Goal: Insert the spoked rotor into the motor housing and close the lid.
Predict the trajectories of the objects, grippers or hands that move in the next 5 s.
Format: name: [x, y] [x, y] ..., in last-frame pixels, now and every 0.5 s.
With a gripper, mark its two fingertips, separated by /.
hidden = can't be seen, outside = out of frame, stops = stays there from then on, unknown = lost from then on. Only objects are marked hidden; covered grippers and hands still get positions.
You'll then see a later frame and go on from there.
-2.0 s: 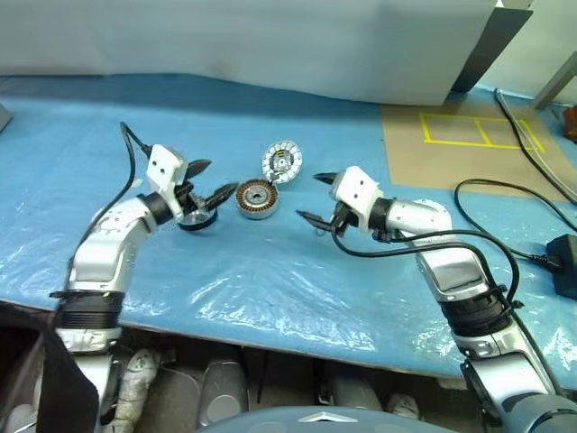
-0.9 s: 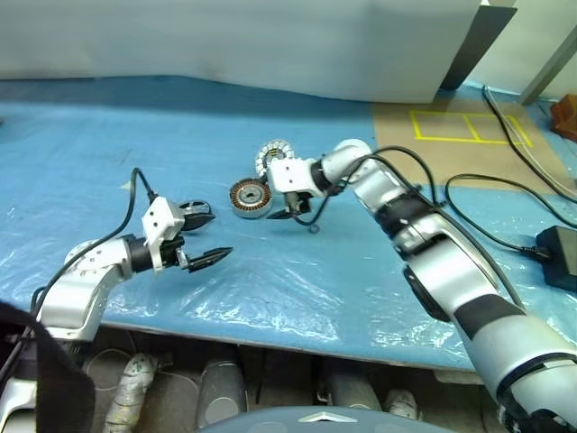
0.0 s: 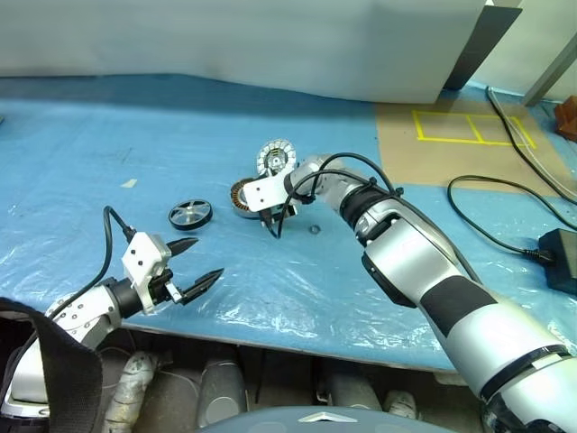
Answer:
motor housing with copper coils: [252, 198] [252, 198] [261, 216] [276, 260] [276, 259] [278, 244] stops
round grey motor lid: [276, 160] [277, 161] [278, 176] [278, 210] [279, 207] [280, 194] [281, 193] [281, 195] stops
left gripper: [199, 239]/[225, 269] [204, 242]/[229, 272] [214, 239]/[237, 271] [227, 233]/[247, 266] [233, 233]/[250, 267] [239, 236]/[255, 270] [243, 238]/[258, 273] [245, 239]/[259, 275] [246, 237]/[260, 272] stops
right gripper: [257, 192]/[264, 215] [253, 196]/[262, 211] [261, 214]/[269, 226] [277, 258]/[285, 265] [277, 258]/[285, 263] [278, 243]/[286, 248] [288, 236]/[298, 252] [304, 228]/[316, 261] [313, 217]/[310, 248] [321, 224]/[309, 244] [319, 232]/[317, 238]

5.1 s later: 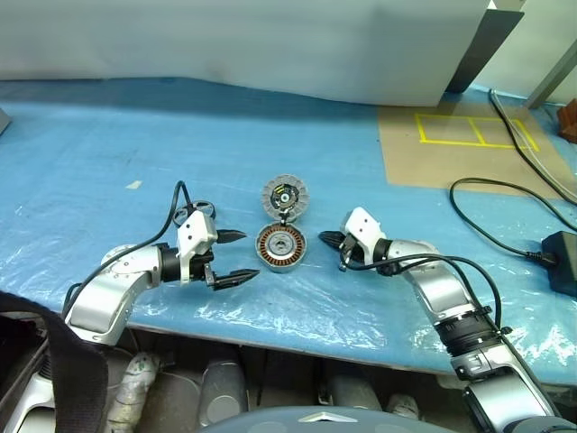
motor housing with copper coils: [280, 247] [276, 247] [268, 252] stops
round grey motor lid: [285, 198] [279, 198] [270, 201] [271, 202] stops
small dark ring washer: hidden hidden hidden hidden hidden hidden hidden [319, 240] [319, 240] [302, 233] [280, 235]
right gripper: [319, 234]/[318, 236] [318, 204]/[301, 227] [284, 212]/[278, 225] [282, 214]/[278, 223] [295, 216]/[292, 224] [300, 220]/[296, 230] [304, 224]/[300, 234] [318, 227]/[310, 244] [321, 231]/[313, 246] [302, 227]/[298, 239] [280, 229]/[276, 241]

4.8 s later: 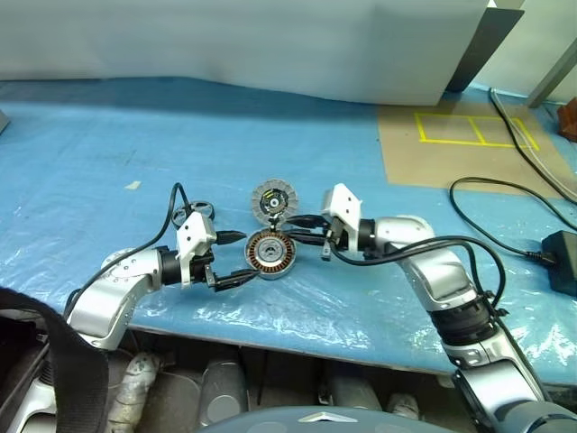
small dark ring washer: [286, 226] [270, 247] [270, 246] [272, 247] stops
right gripper: [286, 220]/[282, 233] [270, 243]/[268, 253] [270, 239]/[267, 250] [271, 240]/[269, 253] [269, 242]/[267, 255] [269, 233]/[265, 265] [268, 231]/[264, 262] [269, 241]/[267, 254] [271, 246]/[269, 252] stops

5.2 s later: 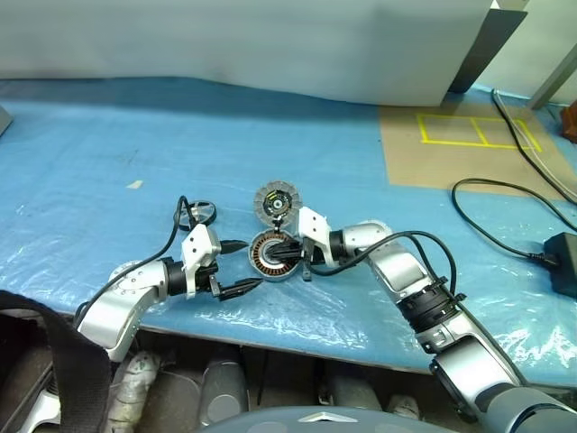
left gripper: [249, 244]/[263, 280] [249, 243]/[264, 279] [250, 243]/[264, 278] [250, 242]/[264, 278] [250, 242]/[264, 278] [250, 242]/[264, 278] [250, 242]/[264, 278] [250, 243]/[264, 278] [235, 225]/[242, 259] [220, 207]/[220, 241] [209, 191]/[203, 225]
right gripper: [268, 249]/[267, 254] [271, 248]/[270, 254] [271, 246]/[270, 252] [265, 239]/[264, 243] [268, 248]/[268, 253] [267, 251]/[267, 255] [269, 248]/[268, 252] [268, 232]/[268, 235] [277, 236]/[277, 240] [286, 241]/[286, 244] [297, 244]/[297, 247]

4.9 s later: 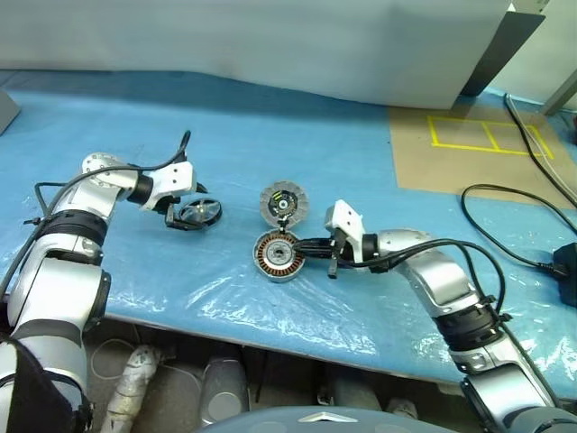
spoked rotor with black rim: [200, 212] [200, 209] [200, 208] [197, 210] [202, 210] [213, 206] [241, 208] [273, 231] [277, 245] stops
left gripper: [208, 192]/[202, 226] [211, 185]/[205, 220] [211, 181]/[207, 215] [202, 190]/[197, 221] [206, 191]/[202, 224] [217, 187]/[214, 219] [245, 185]/[236, 222] [282, 208]/[265, 246] [288, 223]/[269, 258] stops
right gripper: [293, 244]/[293, 248] [313, 241]/[313, 244] [319, 247]/[319, 251] [318, 248]/[318, 252] [318, 248]/[318, 252] [317, 248]/[317, 252] [325, 239]/[324, 243] [332, 236]/[332, 239] [337, 238]/[337, 242] [336, 241]/[336, 244] [335, 244]/[334, 246]

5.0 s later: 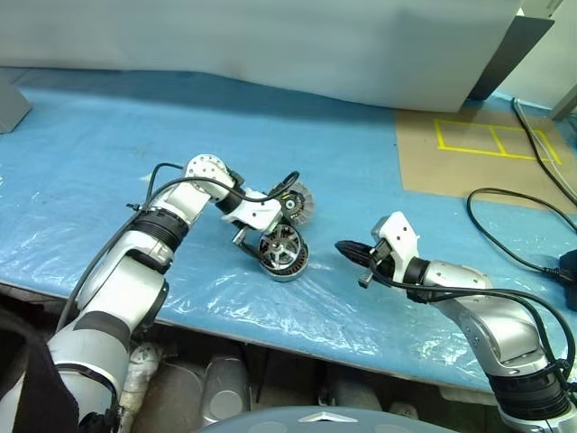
round grey motor lid: [289, 204] [289, 204] [288, 204] [286, 204] [286, 204] [288, 204] [294, 205] [295, 231] [295, 245] [296, 231] [288, 244]
left gripper: [289, 224]/[267, 260] [288, 198]/[272, 241] [261, 182]/[270, 212] [254, 174]/[268, 200] [248, 179]/[263, 201] [268, 171]/[266, 174] [296, 196]/[294, 199] [300, 228]/[298, 232] [294, 252]/[292, 256] [289, 226]/[287, 229] [235, 192]/[234, 195]
right gripper: [335, 244]/[334, 246] [329, 243]/[328, 245] [291, 228]/[291, 232] [278, 248]/[278, 252] [298, 215]/[298, 218] [314, 226]/[313, 229] [327, 243]/[326, 246] [328, 245]/[327, 249] [329, 245]/[329, 249] [324, 230]/[323, 234] [316, 221]/[316, 224]

